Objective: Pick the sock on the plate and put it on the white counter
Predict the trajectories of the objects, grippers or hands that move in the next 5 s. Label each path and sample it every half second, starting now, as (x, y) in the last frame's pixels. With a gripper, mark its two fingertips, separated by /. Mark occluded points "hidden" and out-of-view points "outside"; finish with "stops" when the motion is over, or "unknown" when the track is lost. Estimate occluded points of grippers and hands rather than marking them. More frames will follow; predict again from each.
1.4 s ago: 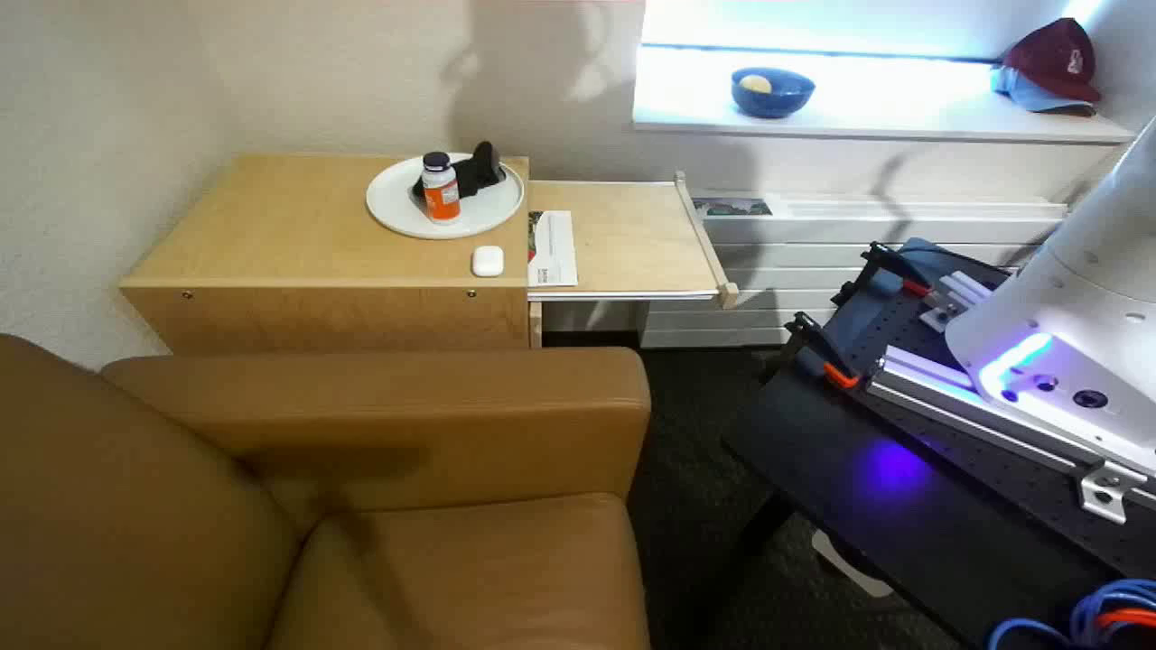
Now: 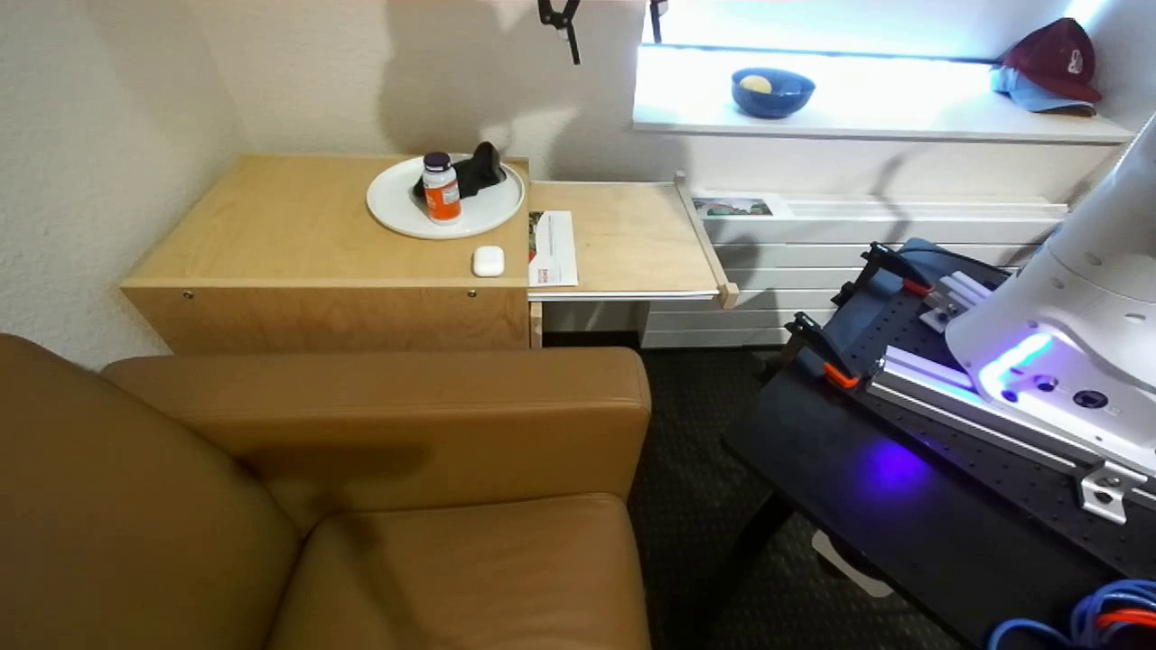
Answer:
black sock: (464, 173) (464, 173) (464, 173) (464, 173) (464, 173) (464, 173) (464, 173) (464, 173) (466, 156) (467, 137) (502, 122)
gripper: (651, 44)/(579, 62) (641, 88)/(582, 95) (577, 69)/(521, 64) (567, 81)/(514, 76) (494, 148)/(454, 130) (496, 162)/(457, 143) (501, 168)/(470, 145) (496, 174)/(471, 154) (493, 181)/(484, 174) (480, 145)/(479, 144) (533, 75)/(532, 74)

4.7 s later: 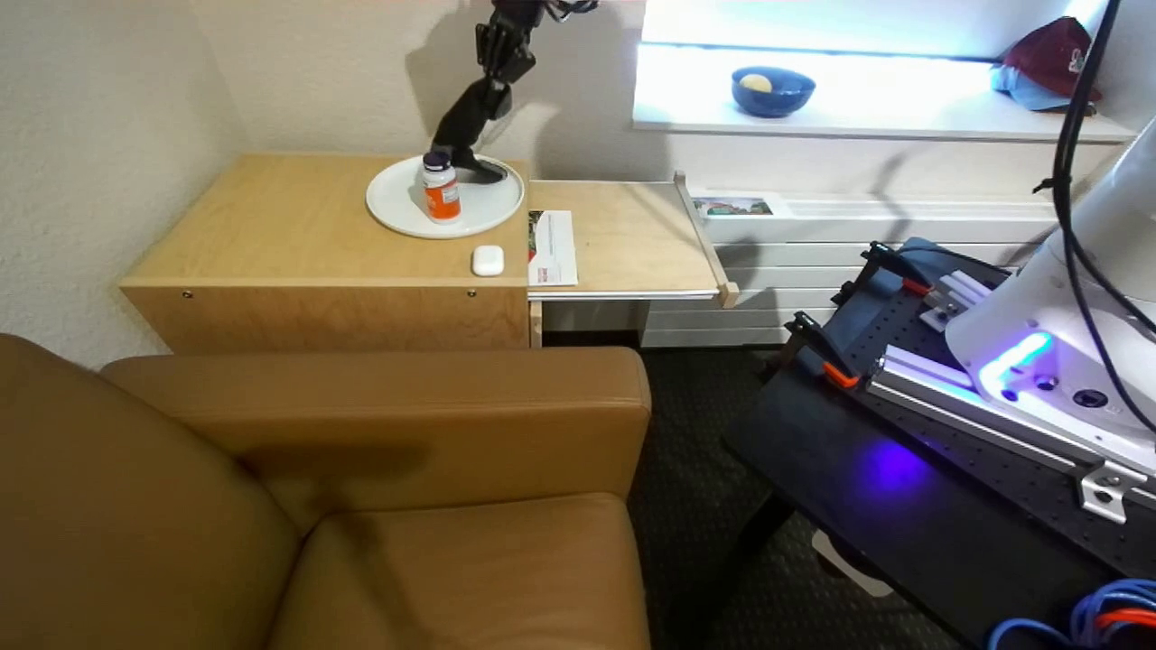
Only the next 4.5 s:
black sock: (468, 128) (532, 116) (596, 104) (659, 96) (704, 145) (734, 154) (738, 176) (735, 192) stops
gripper: (488, 102)/(487, 101) (588, 62)/(587, 61) (684, 47)/(683, 47) (687, 63)/(687, 62) (745, 122)/(745, 122) (769, 129)/(770, 128) (770, 157)/(771, 156) (764, 186)/(767, 185) (763, 169)/(783, 165) (759, 164)/(790, 160)

